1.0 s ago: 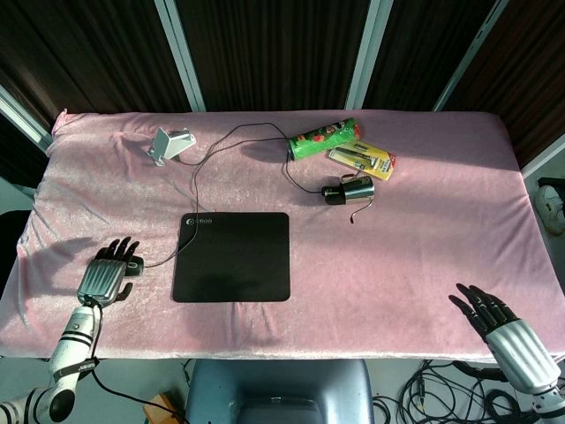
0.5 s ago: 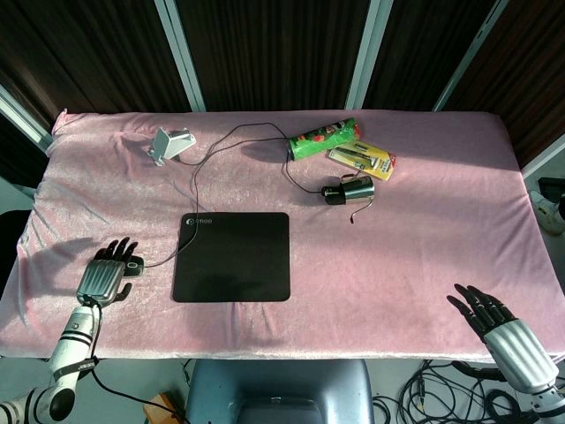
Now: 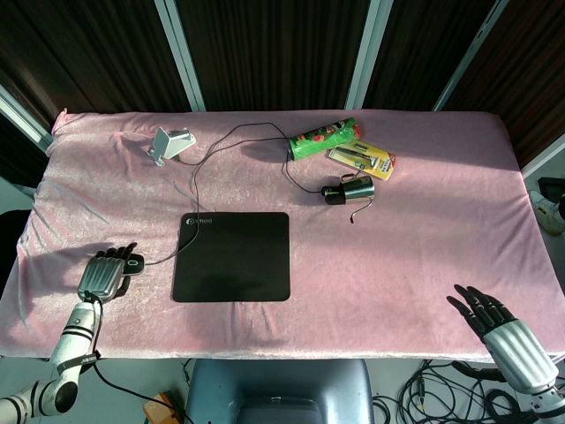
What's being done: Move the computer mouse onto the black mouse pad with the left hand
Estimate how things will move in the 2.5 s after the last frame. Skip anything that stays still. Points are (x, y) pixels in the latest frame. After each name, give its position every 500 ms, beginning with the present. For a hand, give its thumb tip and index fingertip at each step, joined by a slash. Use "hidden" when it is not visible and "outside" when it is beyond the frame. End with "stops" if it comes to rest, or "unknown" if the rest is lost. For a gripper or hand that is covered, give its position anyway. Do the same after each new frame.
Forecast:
black wired computer mouse: (122, 264) (154, 265) (216, 271) (244, 262) stops
left robot hand: (128, 276)/(136, 244) (158, 278)/(166, 253) (219, 283)/(230, 258) (246, 275)/(254, 250) (231, 284)/(245, 249) (135, 322)/(144, 277)

